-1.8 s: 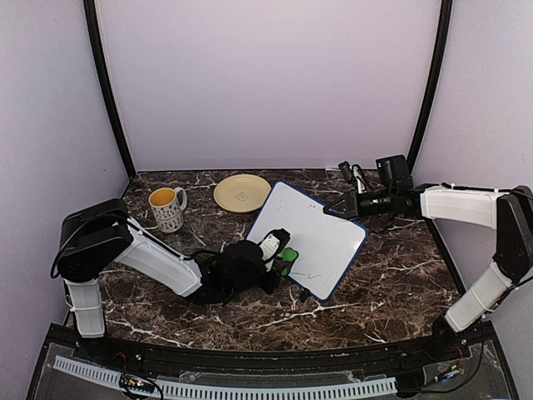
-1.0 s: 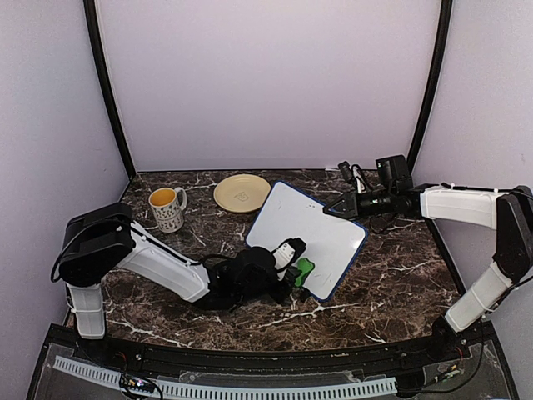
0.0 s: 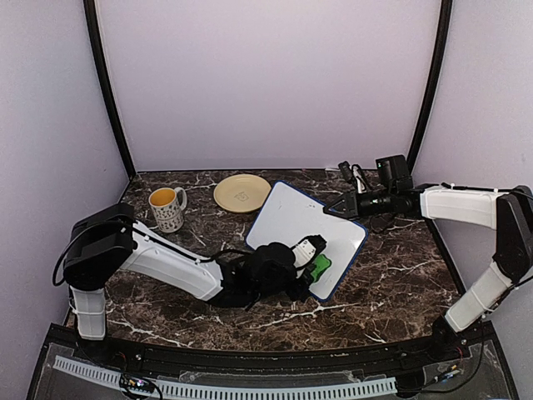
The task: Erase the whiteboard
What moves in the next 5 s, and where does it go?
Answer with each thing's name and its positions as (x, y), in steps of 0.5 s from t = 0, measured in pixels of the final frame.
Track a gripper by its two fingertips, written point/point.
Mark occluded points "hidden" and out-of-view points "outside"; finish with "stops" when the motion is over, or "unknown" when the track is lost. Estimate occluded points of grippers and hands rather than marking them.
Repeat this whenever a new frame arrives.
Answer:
green bone-shaped eraser: (319, 268) (334, 282) (335, 270) (302, 256) (289, 239) (294, 215) (289, 205) (269, 221) (275, 221) (287, 221) (289, 223)
robot's left gripper: (314, 268)/(314, 268) (328, 280)/(329, 281) (328, 266)/(328, 266) (290, 252)/(291, 252) (284, 241)/(285, 242) (281, 209)/(282, 209) (289, 201)/(289, 201) (263, 219)/(264, 219) (264, 225)/(265, 225) (281, 214)/(289, 220) (273, 215)/(286, 223)

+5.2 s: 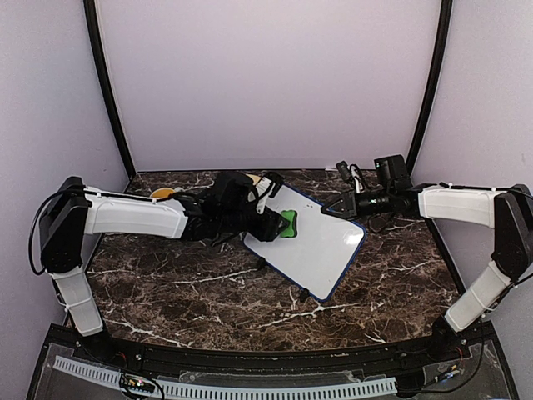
green bone-shaped eraser: (288, 223) (291, 224) (292, 224) (290, 225) (291, 225) (292, 224) (288, 220) (290, 213) (300, 239) (260, 233) (247, 222)
robot's left gripper: (274, 215)/(290, 225) (285, 219)/(297, 226) (283, 217)/(298, 225) (280, 218)/(297, 226) (276, 218)/(298, 225) (280, 218)/(299, 222) (283, 222)/(291, 223) (291, 205)/(299, 208) (293, 245)/(300, 249) (253, 233)/(260, 235) (244, 212)/(252, 214)

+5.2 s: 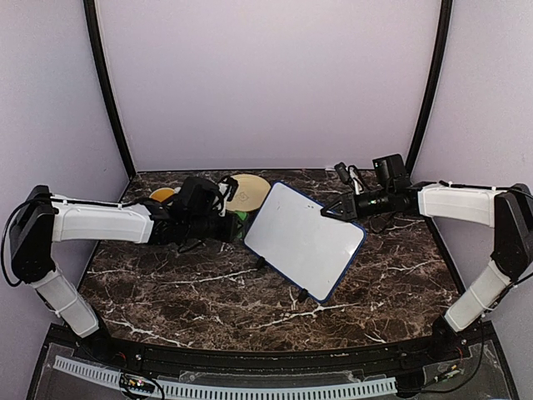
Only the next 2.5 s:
green bone-shaped eraser: (241, 225) (229, 249) (228, 264) (229, 268) stops
robot's left gripper: (237, 223)/(244, 225) (220, 256)/(227, 259) (220, 264)/(232, 268) (214, 256)/(241, 264) (186, 218)/(213, 217) (158, 244)/(186, 237)
robot's right gripper: (322, 213)/(325, 213) (320, 213)/(331, 214) (328, 205)/(339, 208) (338, 195)/(349, 199) (369, 193)/(382, 199) (378, 233)/(395, 243)

